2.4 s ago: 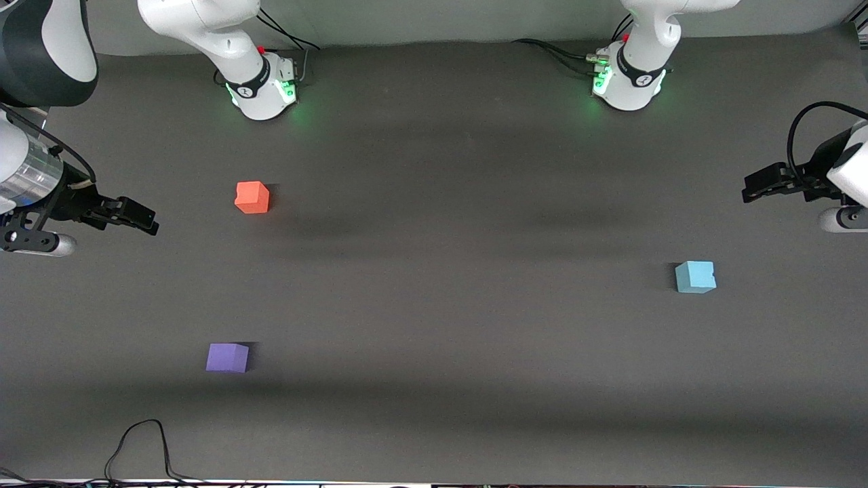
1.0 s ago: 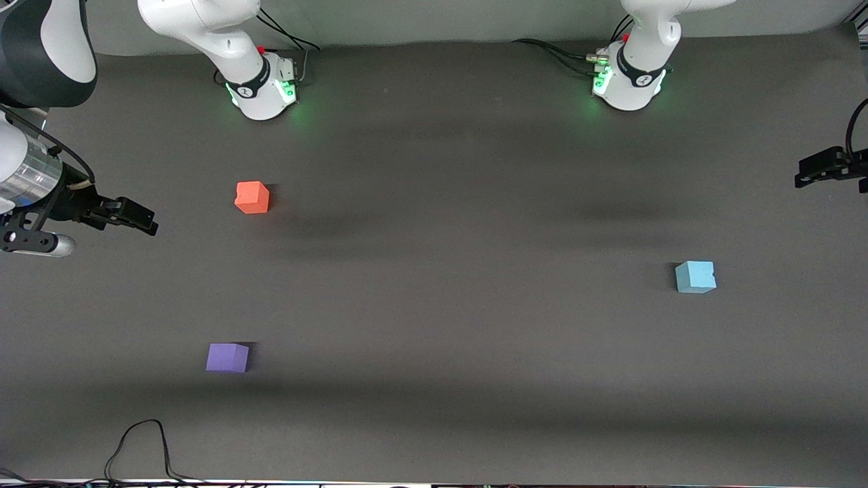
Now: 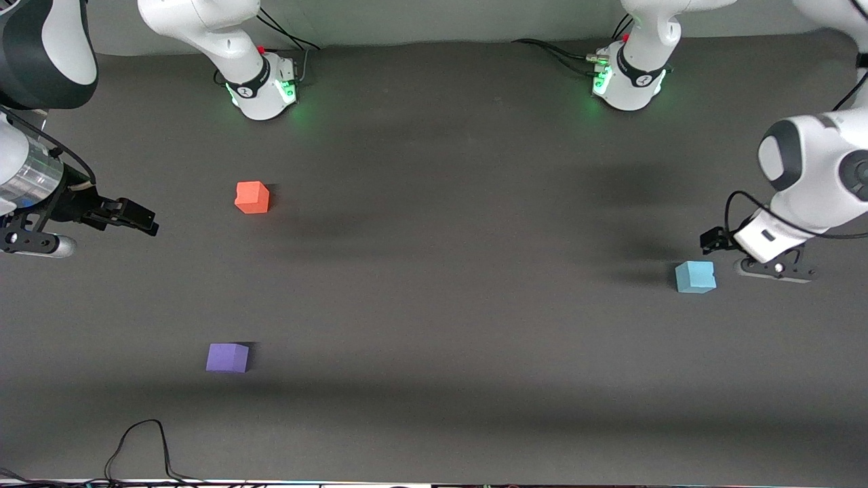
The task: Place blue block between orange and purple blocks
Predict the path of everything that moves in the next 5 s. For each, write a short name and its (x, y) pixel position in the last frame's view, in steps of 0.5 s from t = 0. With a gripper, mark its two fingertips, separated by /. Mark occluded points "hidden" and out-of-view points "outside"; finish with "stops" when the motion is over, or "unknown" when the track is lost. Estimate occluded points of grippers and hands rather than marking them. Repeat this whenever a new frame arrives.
light blue block: (696, 277) (696, 277) (696, 277) (697, 278) (693, 272) hidden hidden (415, 250) stops
robot's left gripper: (708, 250)/(752, 255) (688, 270)/(728, 275) (679, 275)/(715, 280) (691, 280)/(714, 282) (662, 270)/(690, 270) (507, 250)/(534, 247) (407, 244)/(430, 241) (401, 250)/(422, 248) (396, 254)/(427, 251) (419, 262)/(459, 255) (571, 255)/(618, 251)
robot's right gripper: (108, 226)/(154, 231) (108, 226)/(154, 231) (108, 226)/(154, 231) (108, 226)/(154, 231) (107, 226)/(154, 231) (107, 226)/(153, 231) (107, 226)/(153, 232) (107, 226)/(154, 232) (109, 227)/(155, 231) (120, 231)/(167, 232) (216, 230)/(261, 225)

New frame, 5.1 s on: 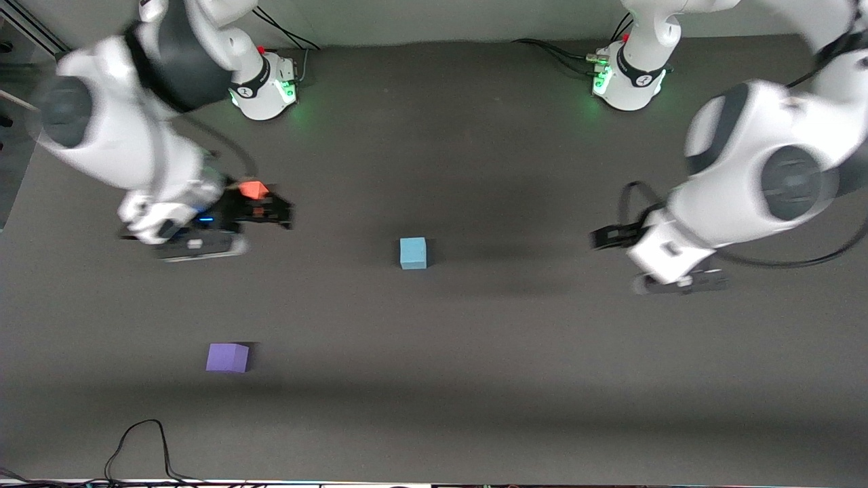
light blue block: (414, 253) (414, 253) (414, 253) (414, 253) (396, 253) (318, 259) (253, 265) (241, 270) stops
robot's left gripper: (603, 244)/(651, 241) (720, 202)/(772, 206) (737, 186)/(792, 189) (748, 187)/(805, 190) (738, 187)/(796, 191) (739, 186)/(797, 191) (739, 187)/(797, 192) (743, 189)/(802, 193) stops
robot's right gripper: (244, 230)/(290, 225) (353, 243)/(395, 238) (395, 250)/(432, 247) (394, 253)/(429, 250) (397, 257)/(418, 256) (303, 266)/(327, 266) (220, 263)/(241, 262) (234, 272)/(252, 269) (234, 275)/(252, 272) (225, 276)/(258, 271) (215, 284)/(249, 277)

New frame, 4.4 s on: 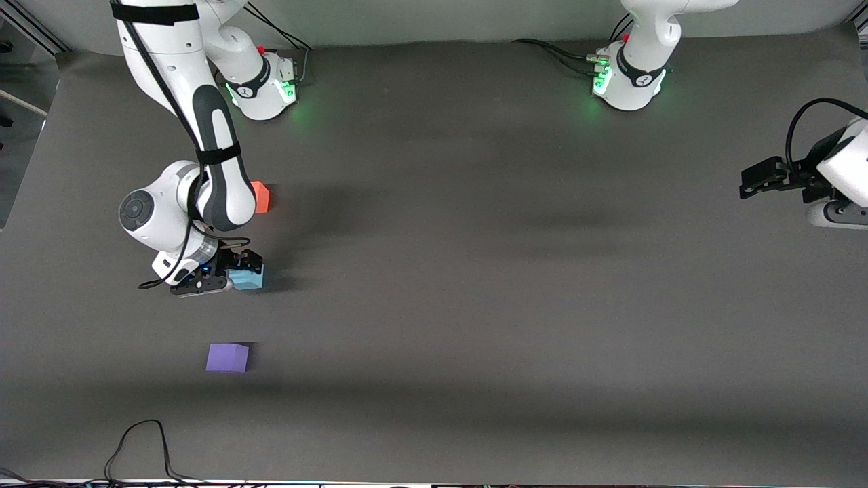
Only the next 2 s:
robot's right gripper: (226, 275)/(257, 271) (223, 283)/(257, 277) (196, 276)/(234, 269) (165, 240)/(211, 236) (123, 203)/(170, 199)

